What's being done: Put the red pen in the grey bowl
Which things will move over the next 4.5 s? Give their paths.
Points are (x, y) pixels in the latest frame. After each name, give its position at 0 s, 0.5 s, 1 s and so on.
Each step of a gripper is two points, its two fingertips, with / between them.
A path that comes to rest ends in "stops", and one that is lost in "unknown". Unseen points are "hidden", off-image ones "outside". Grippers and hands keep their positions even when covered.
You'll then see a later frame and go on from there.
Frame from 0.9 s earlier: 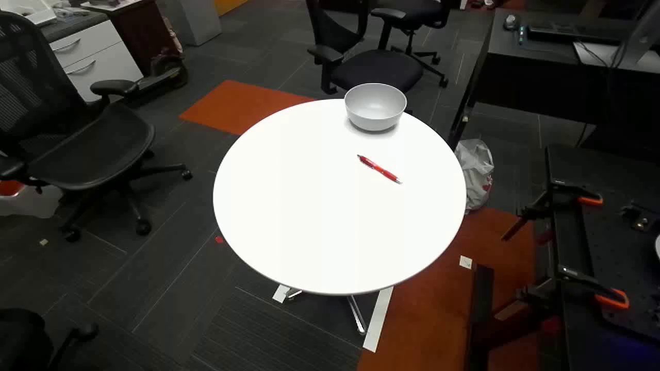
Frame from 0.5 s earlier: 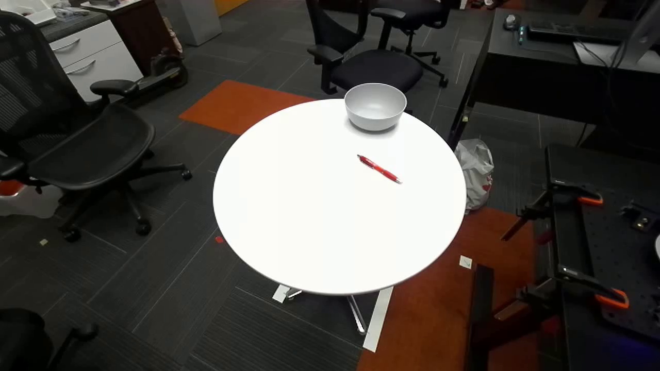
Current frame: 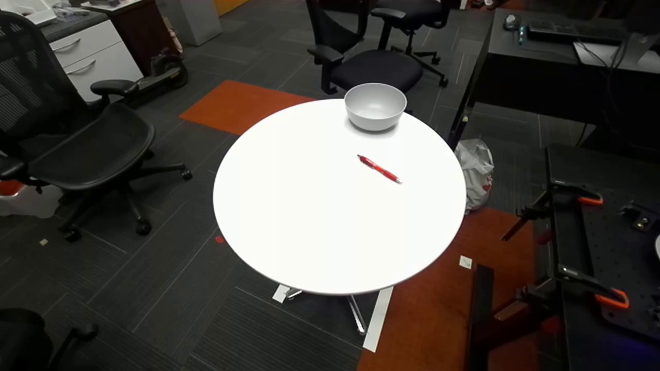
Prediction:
red pen: (379, 169) (379, 169) (379, 169) (379, 169) (379, 169) (379, 169) (378, 167) (375, 138) (378, 86) (374, 76)
gripper: (576, 17)/(636, 28) (451, 69)/(444, 88) (411, 110)/(394, 130) (389, 131)/(368, 150) (386, 146)/(365, 164) (385, 157)/(368, 171) (375, 162)/(369, 166) (367, 140)/(363, 143) (373, 70)/(369, 72) (370, 64)/(365, 66)

